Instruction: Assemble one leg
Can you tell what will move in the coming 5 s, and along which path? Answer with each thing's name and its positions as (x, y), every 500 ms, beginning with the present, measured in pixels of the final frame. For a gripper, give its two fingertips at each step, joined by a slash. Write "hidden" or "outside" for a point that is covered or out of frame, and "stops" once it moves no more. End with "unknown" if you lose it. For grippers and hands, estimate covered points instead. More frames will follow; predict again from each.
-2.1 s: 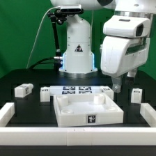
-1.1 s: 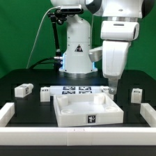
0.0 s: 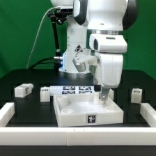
white square tabletop: (87, 109) (87, 109) (87, 109) (87, 109) (87, 110) (87, 112) (90, 114) (107, 117) (118, 119) stops
gripper: (103, 99)/(97, 92) (98, 98)/(93, 91) (84, 101)/(80, 93) (79, 103)/(77, 94) (79, 106)/(77, 98) (78, 102)/(78, 101) (79, 102)/(79, 101) (96, 105)/(96, 104) (109, 108)/(108, 107) (109, 109)/(108, 106) (110, 112)/(107, 103)

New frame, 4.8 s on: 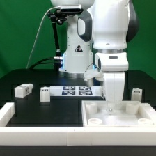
gripper: (110, 111)/(107, 104) (110, 112)/(107, 103) (117, 96)/(114, 90) (114, 95)/(117, 89) (112, 94)/(128, 90) (121, 92)/(143, 90) (122, 91)/(145, 90) (126, 92)/(148, 91) (125, 90)/(147, 90) (123, 90)/(144, 91) (122, 94)/(143, 95)

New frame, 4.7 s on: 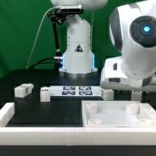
white table leg with tags: (136, 96) (136, 95) (135, 95) (134, 95) (133, 92) (133, 88) (132, 84) (134, 79) (137, 81) (141, 81) (145, 84)
gripper: (123, 93)/(144, 93) (123, 93)/(144, 95) (128, 93)/(141, 94) (130, 93)/(139, 94) (128, 81)/(137, 81) (130, 78)/(141, 78) (126, 81)/(137, 80) (128, 74)/(139, 73) (132, 74)/(144, 73) (135, 75)/(146, 74) (139, 77)/(151, 76)

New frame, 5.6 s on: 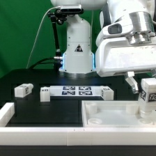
white table leg with tags: (148, 97) (147, 102) (147, 106) (146, 107) stops
gripper: (141, 91)/(154, 90) (139, 95)/(151, 94) (140, 101)/(152, 99) (137, 102)/(149, 101) (130, 104)/(155, 101) (131, 97)/outside (131, 96)/outside (129, 96)/outside (131, 100)/outside (138, 98)/(151, 95) (138, 97)/(152, 96)

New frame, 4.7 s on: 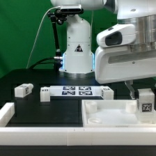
gripper: (138, 97)/(152, 95) (138, 96)/(151, 96) (140, 96)/(150, 98) (141, 95)/(150, 98) (135, 94)/outside (134, 99)/outside (135, 103)/outside (141, 102)/(154, 100) (138, 101)/(152, 102) (140, 100)/(149, 103) (141, 99)/(148, 104)

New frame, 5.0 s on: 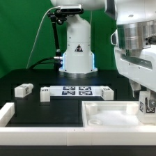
gripper: (141, 99)/(148, 104) (137, 97)/outside (134, 99)/outside (134, 100)/outside (141, 101)/(155, 100) (140, 101)/(154, 101) (141, 100)/(153, 102) (144, 99)/(150, 103) (143, 98)/(153, 105) (137, 97)/outside (133, 100)/outside

